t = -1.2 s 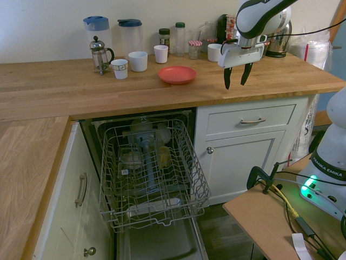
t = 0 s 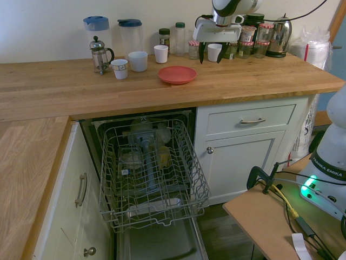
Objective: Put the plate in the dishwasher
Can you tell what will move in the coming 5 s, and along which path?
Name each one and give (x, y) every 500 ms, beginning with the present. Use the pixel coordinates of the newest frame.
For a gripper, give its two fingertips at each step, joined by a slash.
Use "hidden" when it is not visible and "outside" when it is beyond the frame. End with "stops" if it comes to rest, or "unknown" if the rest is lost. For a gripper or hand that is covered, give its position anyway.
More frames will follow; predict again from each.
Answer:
red plate: (177, 75) (177, 75) (177, 75) (177, 75) (177, 75) (177, 75) (177, 75) (178, 71) (180, 61) (181, 54) (178, 68)
robot gripper: (201, 63)/(218, 63) (195, 67)/(211, 67) (189, 70)/(204, 71) (188, 74)/(203, 74) (187, 74)/(202, 75) (189, 75)/(200, 76) (191, 76)/(197, 75) (194, 69)/(196, 68) (196, 56)/(198, 55) (197, 45)/(199, 43) (190, 54)/(192, 53)

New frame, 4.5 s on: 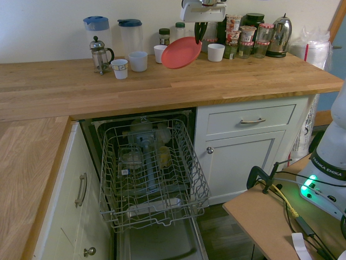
red plate: (182, 53) (179, 67) (175, 82) (173, 94) hidden hidden hidden (145, 173) (146, 178) hidden hidden
robot gripper: (197, 44)/(200, 43) (190, 54)/(192, 53) (183, 64)/(185, 63) (174, 78)/(176, 76) (161, 108)/(163, 107) (148, 138)/(150, 137) (138, 163)/(141, 161) (138, 171)/(141, 169) (140, 177)/(142, 173) (139, 181)/(138, 165) (135, 176)/(132, 157)

